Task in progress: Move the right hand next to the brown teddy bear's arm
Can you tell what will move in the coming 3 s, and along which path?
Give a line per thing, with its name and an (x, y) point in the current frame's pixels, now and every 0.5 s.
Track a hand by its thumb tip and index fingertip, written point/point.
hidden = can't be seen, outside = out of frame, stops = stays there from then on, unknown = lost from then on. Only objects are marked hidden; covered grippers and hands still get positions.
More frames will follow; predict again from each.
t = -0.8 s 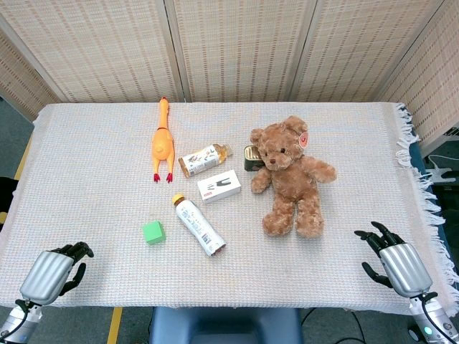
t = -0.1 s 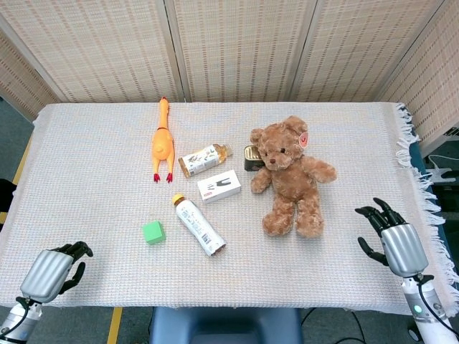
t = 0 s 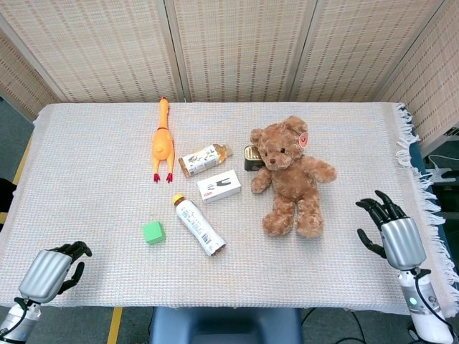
right robot hand: (359, 230)/(356, 204) (342, 207)/(339, 184) (328, 187)/(325, 168) (328, 182)/(327, 167) (330, 182)/(330, 169) (329, 186)/(329, 174) (326, 190)/(328, 178)

